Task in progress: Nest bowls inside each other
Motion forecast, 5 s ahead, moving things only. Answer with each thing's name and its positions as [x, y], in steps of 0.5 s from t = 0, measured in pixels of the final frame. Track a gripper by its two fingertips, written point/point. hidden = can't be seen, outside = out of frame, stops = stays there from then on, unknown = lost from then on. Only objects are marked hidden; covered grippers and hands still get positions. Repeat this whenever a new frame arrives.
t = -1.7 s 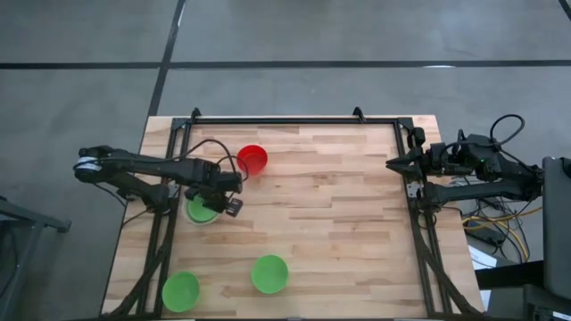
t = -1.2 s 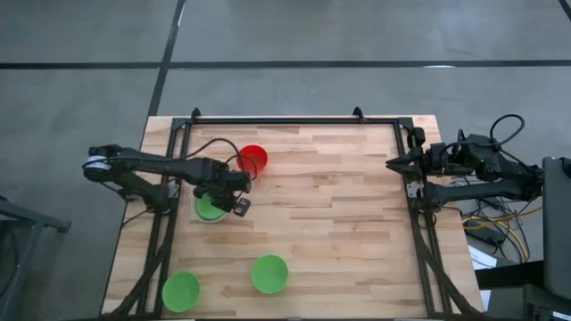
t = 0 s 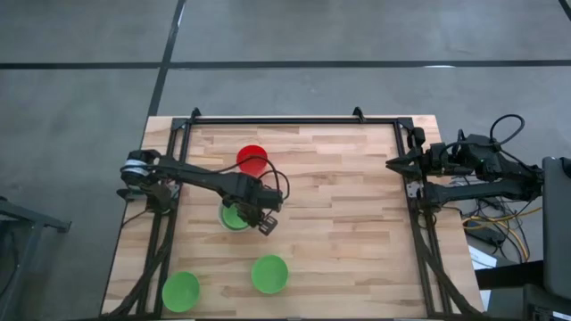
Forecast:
left gripper: [248, 204]/[250, 202] [250, 205]/[251, 203] [248, 207]/[254, 200] [247, 207]/[256, 199] [247, 205]/[256, 197] [252, 198]/[261, 189] [250, 191]/[260, 182] [253, 189]/[263, 180] [255, 188]/[266, 179] [252, 177]/[263, 167] [243, 161]/[255, 152]

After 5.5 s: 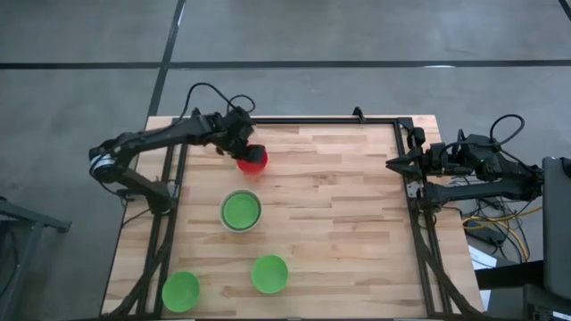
left gripper: [232, 153]/[246, 147] [225, 150]/[240, 145] [223, 150]/[238, 146] [226, 156]/[241, 153] [228, 160]/[243, 157] [230, 163]/[245, 159] [231, 165]/[245, 161] [235, 164]/[242, 162] [239, 164]/[241, 163] [240, 164]/[242, 163] [240, 159]/[243, 158]

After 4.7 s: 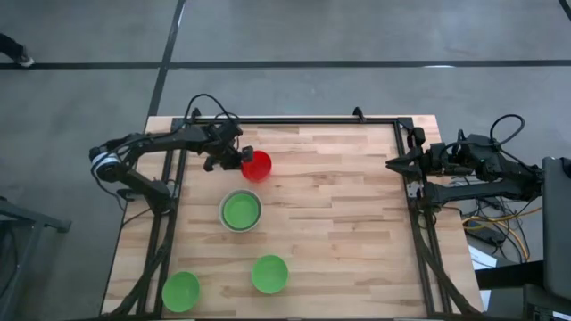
red bowl: [256, 166] [257, 158] [257, 157] [257, 162] [253, 174] [248, 183] [244, 192] [242, 201] [241, 207] stops
left gripper: [240, 164]/[243, 163] [240, 158]/[243, 157] [240, 157]/[243, 156] [239, 160]/[242, 159] [235, 170]/[238, 169] [230, 177]/[233, 176] [227, 184]/[229, 184] [225, 192]/[228, 193] [224, 198]/[227, 199] stops

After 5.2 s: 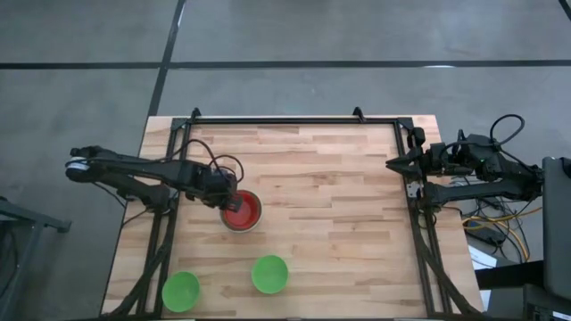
left gripper: [219, 201]/[231, 202] [215, 199]/[227, 199] [216, 200]/[228, 200] [218, 201]/[229, 201] [219, 202]/[230, 202] [219, 202]/[230, 202] [219, 203]/[230, 202] [219, 205]/[229, 203] [221, 213]/[231, 208] [225, 223]/[234, 217] [221, 234]/[231, 228]

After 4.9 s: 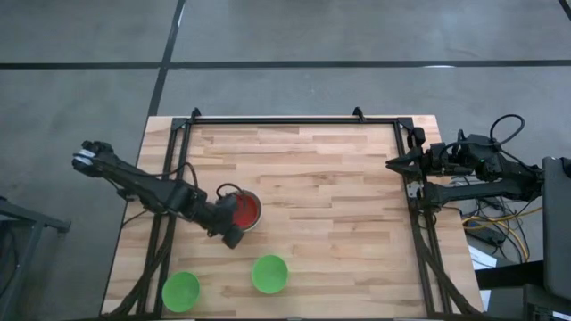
left gripper: [221, 233]/[231, 226] [220, 239]/[231, 232] [229, 247]/[240, 240] [240, 253]/[251, 246] [250, 260]/[260, 252] [253, 264]/[264, 256] [256, 266]/[266, 258] [259, 265]/[266, 259] stops

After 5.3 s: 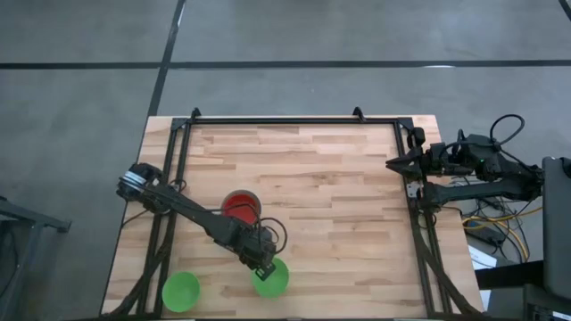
green bowl: [270, 277] [267, 269] [260, 257] [255, 246] [250, 235] [245, 223] [241, 213] stops
left gripper: [262, 263]/[264, 260] [258, 256]/[260, 254] [250, 246]/[252, 243] [243, 235]/[245, 232] [237, 225]/[239, 222] [231, 214]/[233, 212] [226, 205]/[228, 202] stops

